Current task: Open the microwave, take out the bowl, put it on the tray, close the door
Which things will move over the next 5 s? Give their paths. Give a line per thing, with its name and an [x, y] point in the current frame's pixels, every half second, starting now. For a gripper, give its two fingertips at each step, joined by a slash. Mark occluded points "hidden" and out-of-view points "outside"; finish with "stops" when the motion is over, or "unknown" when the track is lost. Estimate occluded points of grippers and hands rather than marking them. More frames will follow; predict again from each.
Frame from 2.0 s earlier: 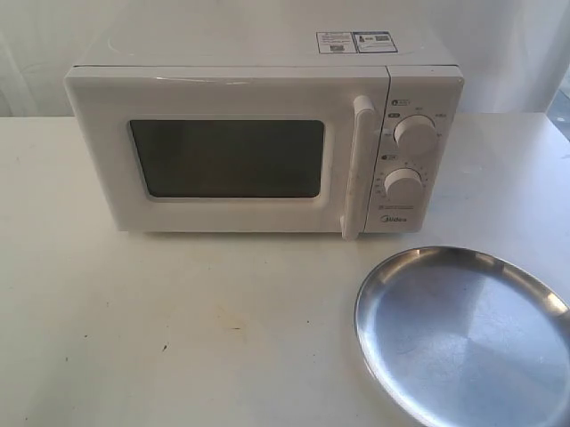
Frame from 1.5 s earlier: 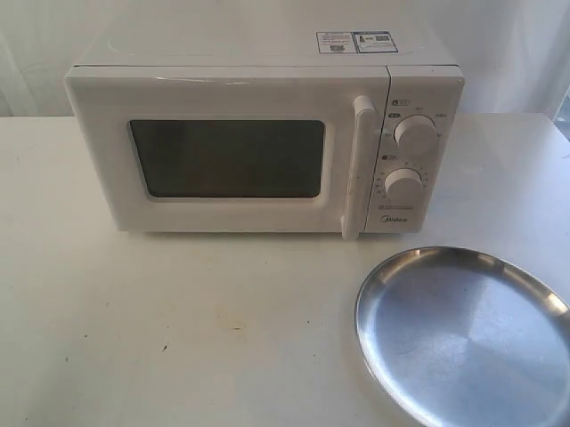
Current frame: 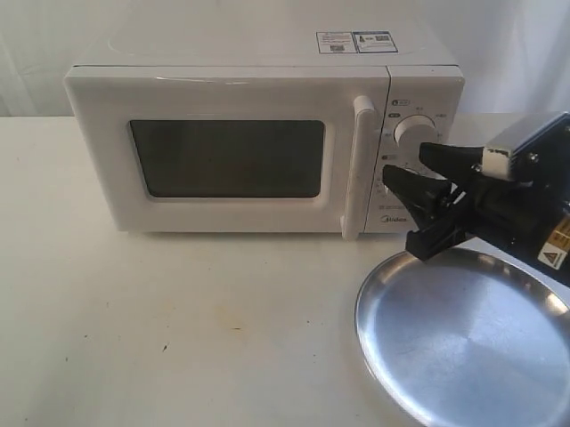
robot's right gripper: [385, 170]/[423, 142] [362, 180]/[390, 153] [351, 177]/[375, 152] [348, 178]/[368, 157] [349, 174]/[358, 163] [346, 178]/[354, 167] [351, 182]/[358, 171] [314, 235]/[314, 235] [340, 217]/[359, 184] [359, 192]/[381, 160] [352, 186]/[371, 163]

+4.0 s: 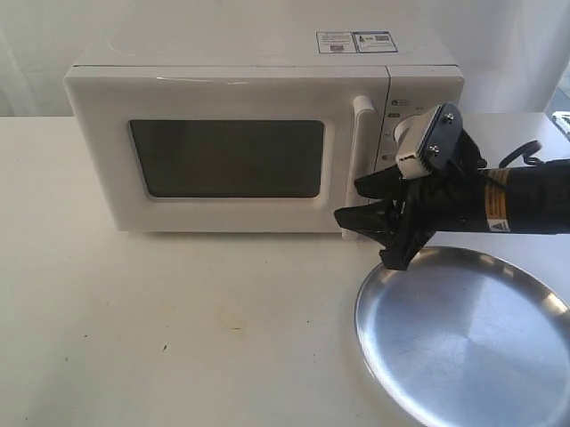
white microwave door: [230, 151] [230, 151] [229, 151] [227, 151] [225, 151] [225, 162] [226, 175] [226, 188] [214, 200] [214, 200] [198, 214]
robot's right gripper: [340, 217]/[359, 184] [359, 192]/[381, 160] [352, 186]/[371, 163] [349, 181]/[365, 160] [330, 188]/[345, 169] [328, 192]/[341, 171] [316, 239]/[318, 227] [333, 256]/[335, 244] [328, 231]/[330, 217] [381, 105]/[381, 105] [330, 189]/[330, 189]

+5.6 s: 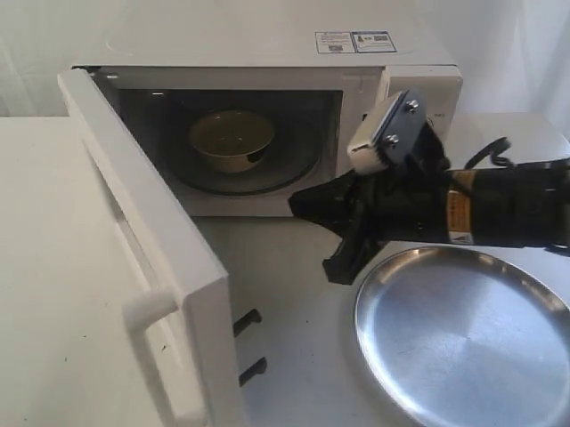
white microwave door: [151, 256] [119, 260] [87, 264] [75, 265] stops
cream bowl: [232, 141] hidden hidden [232, 141] [235, 132] [340, 170] [428, 242] [468, 316] [469, 322] stops
robot's right gripper: [285, 202]/[285, 202] [252, 165]/[263, 147] [204, 172]/[219, 137] [218, 167]/[230, 140] [223, 163]/[224, 161] [227, 163]/[230, 161] [408, 340]/[410, 337] [427, 349]/[430, 346] [407, 358]/[436, 329] [104, 116]/[104, 115] outside

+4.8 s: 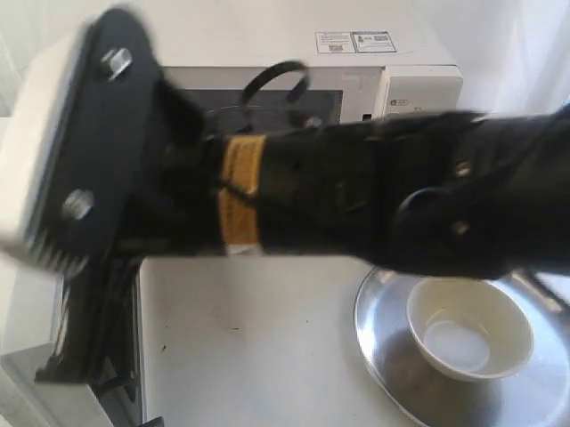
white microwave door: [75, 265] [75, 265] [76, 265] [102, 249] [208, 168] [229, 151] stops
robot's right gripper: outside outside outside outside [232, 41]/[232, 41] outside outside [430, 173]/[430, 172] [484, 190]/[484, 190] outside outside

